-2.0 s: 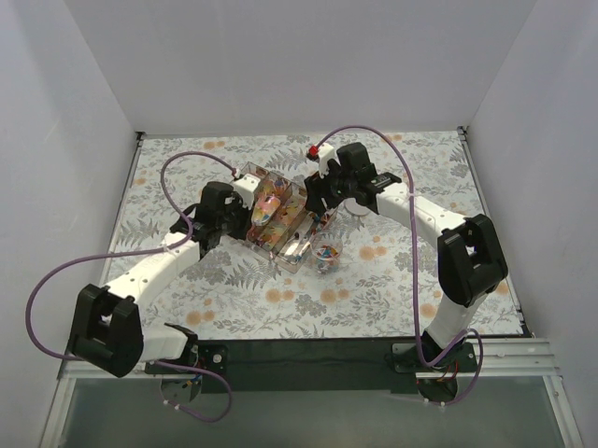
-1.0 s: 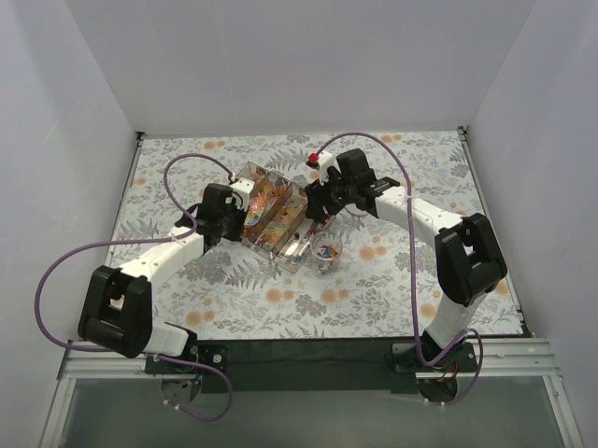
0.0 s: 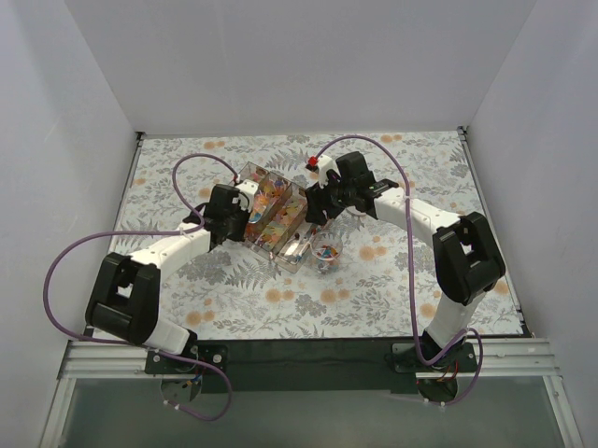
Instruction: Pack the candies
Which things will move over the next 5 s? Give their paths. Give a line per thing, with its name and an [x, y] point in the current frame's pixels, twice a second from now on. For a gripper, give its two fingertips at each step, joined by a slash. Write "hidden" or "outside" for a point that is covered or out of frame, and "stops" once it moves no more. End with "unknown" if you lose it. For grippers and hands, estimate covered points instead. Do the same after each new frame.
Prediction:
metal scoop: [255, 214] [252, 210] [254, 198] [275, 222] [293, 243] [300, 249] [310, 250] [316, 252] [320, 254] hidden hidden
robot's left gripper: [240, 230]/[243, 231] [238, 227]/[241, 228] [242, 217]/[245, 218] [259, 226]/[262, 228] [274, 255]/[276, 258] [279, 258]/[281, 261] [289, 257]/[291, 260] [293, 254]/[295, 256] [294, 259]/[296, 262] [300, 258]/[301, 261] [293, 252]/[294, 256]
robot's right gripper: [306, 219]/[318, 208] [309, 221]/[320, 210] [320, 220]/[334, 208] [351, 223]/[370, 212] [357, 230]/[377, 220] [360, 234]/[380, 224] [362, 237]/[382, 227] [361, 237]/[381, 227] [359, 241]/[379, 231] [357, 243]/[376, 233] [356, 244]/[375, 234]

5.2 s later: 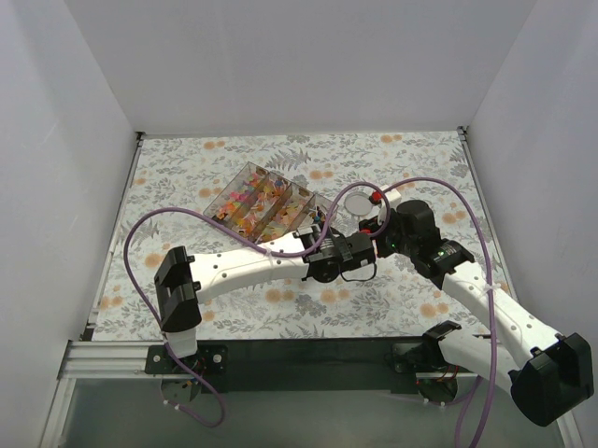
metal scoop: hidden hidden hidden [249, 217] [249, 216] [249, 215] [248, 217] [248, 217] [253, 212] [255, 209] [257, 205]
robot's left gripper: [292, 252]/[293, 255] [290, 249]/[290, 253] [264, 234]/[266, 237] [237, 231]/[240, 233] [240, 222]/[243, 223] [242, 224]/[244, 225] [239, 226]/[242, 227] [239, 226]/[242, 228] [247, 222]/[249, 224] [248, 220]/[251, 222] [251, 217]/[253, 218]
robot's right gripper: [356, 244]/[375, 234] [356, 244]/[375, 234] [354, 244]/[372, 234] [346, 232]/[363, 222] [331, 210]/[348, 200] [329, 201]/[340, 193] [324, 203]/[326, 202] stops

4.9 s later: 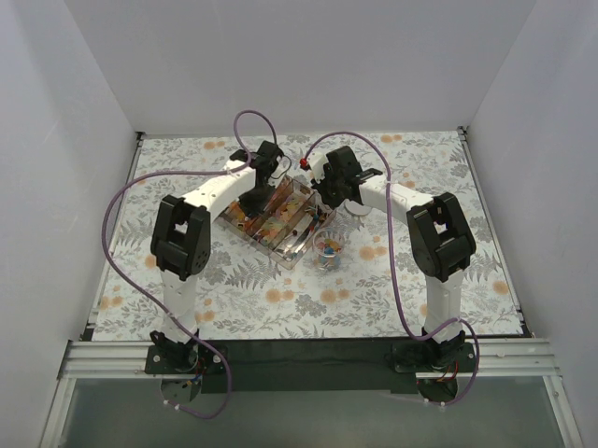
metal scoop: [257, 205] [259, 202] [261, 200] [262, 199] [263, 197] [264, 196] [264, 192] [262, 195] [264, 197] [275, 206] [296, 230]
robot's left gripper: [251, 217]/[253, 218] [250, 215]/[253, 217] [250, 214]/[253, 215] [251, 214]/[253, 216] [252, 213]/[255, 215] [252, 214]/[255, 215] [250, 207]/[253, 209] [245, 215]/[247, 217] [244, 212]/[247, 213] [256, 218]/[258, 220] [274, 242]/[276, 245]
robot's right gripper: [324, 201]/[324, 201] [323, 201]/[323, 201] [323, 201]/[323, 201] [323, 201]/[323, 201] [322, 201]/[322, 201] [322, 200]/[322, 200] [322, 200]/[322, 200] [322, 200]/[322, 200] [318, 198]/[327, 188] [336, 196]/[354, 185] [369, 217]/[394, 210]

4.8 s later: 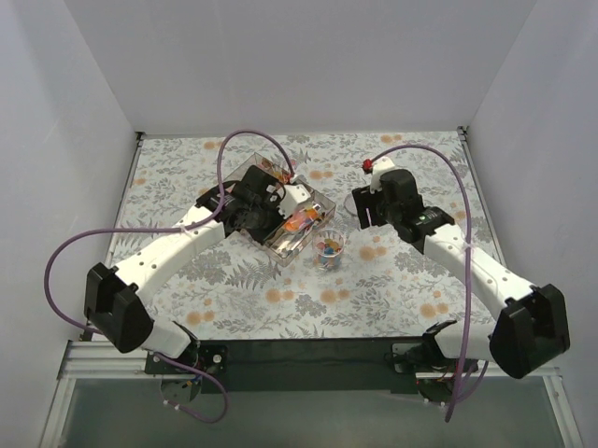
metal scoop: [293, 223] [303, 244] [310, 250] [316, 252] [323, 254] hidden hidden hidden hidden hidden hidden
robot's left gripper: [271, 234]/[273, 237] [279, 255]/[280, 258] [282, 261]/[284, 264] [284, 260]/[286, 263] [291, 257]/[292, 260] [289, 254]/[291, 258] [286, 254]/[287, 257] [286, 250]/[287, 253] [285, 246]/[286, 250] stops
robot's right gripper: [359, 213]/[382, 204] [375, 226]/[401, 219] [376, 234]/[402, 227] [375, 238]/[401, 231] [375, 240]/[400, 233] [375, 241]/[400, 234] [374, 241]/[399, 234] [373, 244]/[397, 237] [373, 246]/[397, 239] stops

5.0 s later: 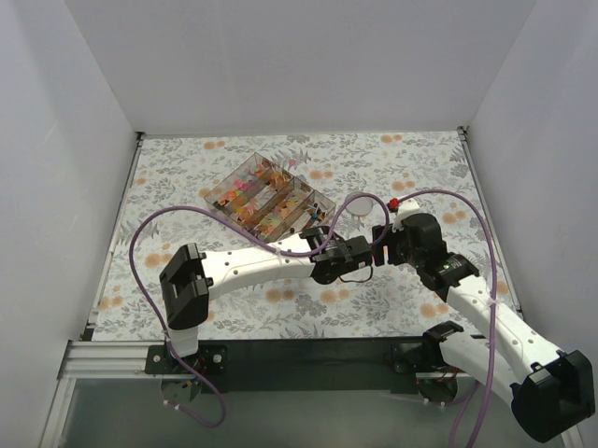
metal scoop: hidden hidden hidden hidden hidden hidden [327, 239] [324, 236] [320, 240] [318, 245] [312, 242]
robot's left gripper: [283, 244]/[284, 247] [286, 242]/[286, 246] [288, 244]/[288, 248] [289, 244]/[289, 248] [287, 243]/[287, 247] [282, 243]/[282, 247] [288, 246]/[289, 250] [290, 247]/[292, 250] [284, 252]/[286, 255] [292, 251]/[294, 254] [294, 249]/[296, 252]
robot's right gripper: [372, 248]/[396, 242] [371, 248]/[395, 242] [371, 249]/[394, 243] [370, 250]/[393, 243] [369, 249]/[392, 243] [367, 249]/[389, 243] [348, 228]/[367, 218] [340, 236]/[357, 227] [339, 229]/[356, 219] [332, 234]/[348, 226] [331, 238]/[346, 232]

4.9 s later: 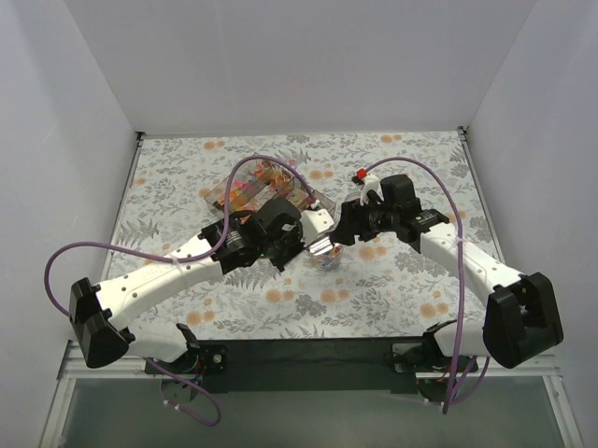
metal scoop: [316, 246] [283, 214] [263, 194] [264, 193] [265, 191] [265, 191] [265, 193] [266, 188] [267, 185] [267, 184] [263, 188]
robot's left gripper: [294, 251]/[296, 254] [266, 224]/[269, 226] [237, 204]/[239, 206] [246, 199]/[249, 201] [248, 198]/[250, 200] [251, 196]/[253, 198] [249, 208]/[252, 210] [250, 210]/[252, 211] [250, 203]/[253, 205] [251, 194]/[254, 196] [245, 202]/[247, 204]
robot's right gripper: [331, 238]/[346, 231] [332, 222]/[348, 214] [335, 225]/[352, 218] [328, 212]/[344, 205] [325, 204]/[335, 198] [325, 200]/[325, 200] stops

